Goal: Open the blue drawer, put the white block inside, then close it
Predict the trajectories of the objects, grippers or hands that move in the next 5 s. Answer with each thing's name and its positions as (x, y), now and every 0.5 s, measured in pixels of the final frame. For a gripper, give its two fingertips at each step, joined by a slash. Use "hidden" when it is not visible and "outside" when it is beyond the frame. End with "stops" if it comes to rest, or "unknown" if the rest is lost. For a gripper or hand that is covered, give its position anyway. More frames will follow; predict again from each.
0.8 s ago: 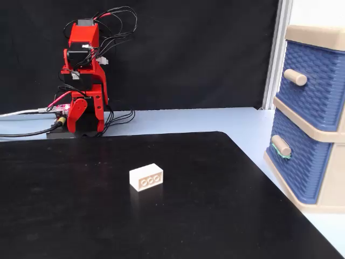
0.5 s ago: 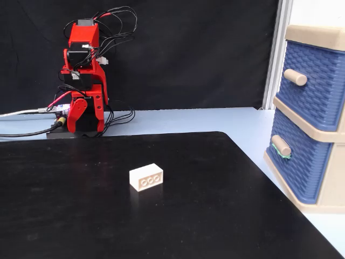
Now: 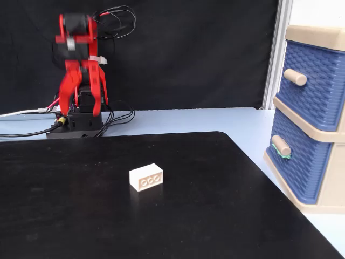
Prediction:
blue drawer with green-trimmed handle: (318, 154) (318, 154) (318, 154) (318, 154) (318, 154) (318, 154) (296, 153) (279, 152) stops
red robot gripper: (96, 115)/(65, 114) (166, 117)/(146, 131) (229, 120)/(218, 148) (264, 129)/(252, 160) (281, 138)/(271, 167) (284, 137)/(276, 159) (257, 137)/(249, 152) (220, 131)/(211, 149) (166, 137)/(149, 143) (142, 172)/(120, 163) (149, 181)/(129, 170)

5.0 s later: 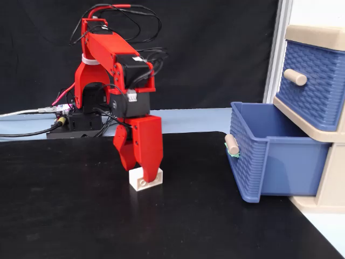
white toy block: (146, 177) (142, 174) (197, 97) (255, 64) hidden hidden hidden hidden hidden hidden hidden
blue drawer with green-trimmed handle: (278, 152) (278, 152) (278, 152) (278, 152) (278, 152) (278, 152) (297, 153) (313, 154) (318, 154) stops
red robot gripper: (149, 181)/(129, 170) (149, 180)/(132, 168) (210, 95)/(191, 103) (268, 52)/(247, 74) (257, 64)/(230, 85) (238, 104)/(205, 115) (260, 136)/(226, 147) (239, 111)/(204, 125) (173, 79)/(135, 90) (103, 115)/(68, 116) (99, 125)/(70, 125)

